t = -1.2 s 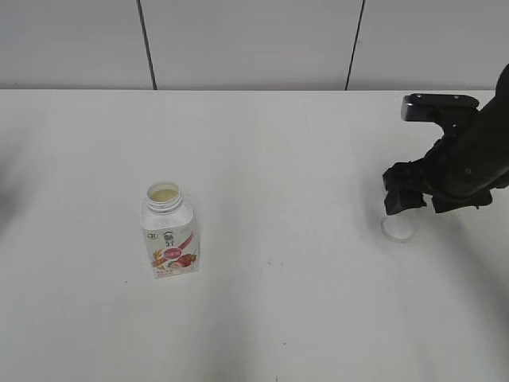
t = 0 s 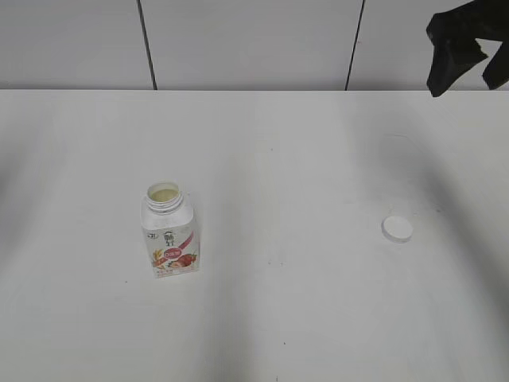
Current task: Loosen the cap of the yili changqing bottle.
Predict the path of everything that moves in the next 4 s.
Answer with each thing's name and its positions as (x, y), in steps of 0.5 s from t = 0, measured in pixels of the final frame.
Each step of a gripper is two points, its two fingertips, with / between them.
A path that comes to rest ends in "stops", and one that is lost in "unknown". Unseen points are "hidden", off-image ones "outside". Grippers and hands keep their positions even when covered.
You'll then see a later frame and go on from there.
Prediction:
robot's right gripper: (439, 91)/(488, 84) (501, 73)/outside outside outside outside outside stops

